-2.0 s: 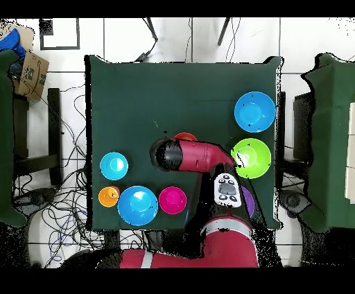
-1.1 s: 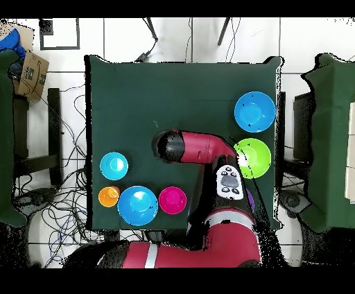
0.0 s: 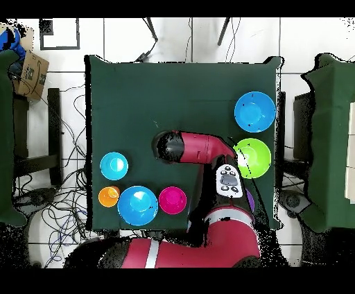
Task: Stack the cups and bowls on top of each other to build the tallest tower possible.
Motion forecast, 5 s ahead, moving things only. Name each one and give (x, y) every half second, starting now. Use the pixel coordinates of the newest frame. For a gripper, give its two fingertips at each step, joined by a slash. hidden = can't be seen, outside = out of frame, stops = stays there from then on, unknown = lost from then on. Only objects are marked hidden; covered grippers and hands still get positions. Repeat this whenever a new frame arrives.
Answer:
gripper: (178, 140)/(178, 140) (178, 140)/(178, 140) (178, 140)/(178, 140) (173, 138)/(183, 142) (173, 138)/(183, 142) (174, 140)/(184, 145) (174, 138)/(184, 143) (171, 137)/(181, 142) (169, 144)/(179, 149) (173, 145)/(184, 150) (180, 151)/(191, 155)

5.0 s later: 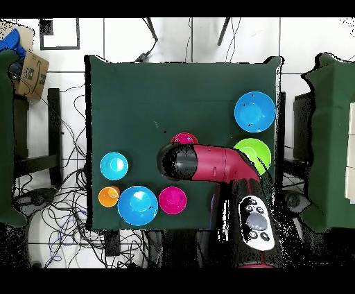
gripper: (181, 151)/(191, 156) (181, 153)/(191, 157) (180, 153)/(191, 157) (176, 155)/(187, 160) (166, 167)/(175, 174) (167, 181)/(174, 189) (172, 186)/(179, 194) (171, 185)/(178, 193) (171, 186)/(178, 193) (170, 188)/(177, 195) (167, 191)/(174, 198)

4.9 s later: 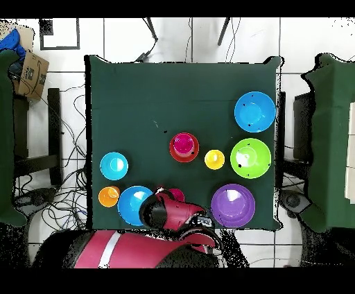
gripper: (167, 190)/(174, 197) (165, 193)/(173, 199) (166, 192)/(173, 199) (166, 187)/(173, 194) (165, 184)/(172, 191) (166, 183)/(174, 191) (167, 197)/(175, 204) (163, 210)/(171, 217) (159, 214)/(167, 220) (158, 217)/(166, 223) (158, 218)/(166, 224)

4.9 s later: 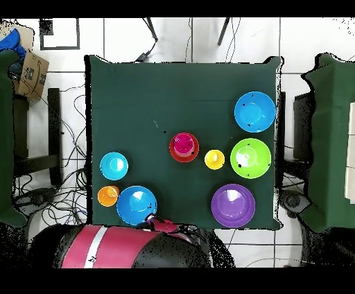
pink bowl: hidden hidden (174, 233) (175, 231) (177, 227) (182, 214) (185, 189) (181, 171) hidden hidden hidden
gripper: (158, 218)/(166, 224) (159, 218)/(166, 224) (164, 223)/(164, 223) (164, 224)/(164, 224) (168, 218)/(168, 218) (172, 207)/(172, 207) (177, 181)/(177, 181) (172, 160)/(172, 160) (162, 146)/(162, 146) (142, 145)/(142, 145) (134, 146)/(134, 146)

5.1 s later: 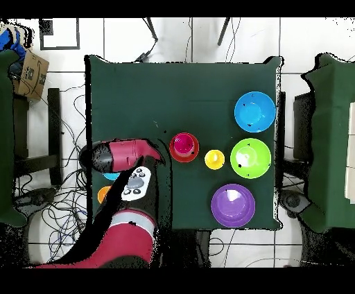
gripper: (134, 147)/(134, 147) (134, 152)/(134, 152) (134, 150)/(142, 155) (133, 151)/(142, 157) (127, 143)/(135, 149) (120, 137)/(128, 144) (100, 144)/(109, 151) (93, 152)/(100, 159) (97, 152)/(105, 159) (101, 150)/(108, 158) (104, 144)/(111, 151)

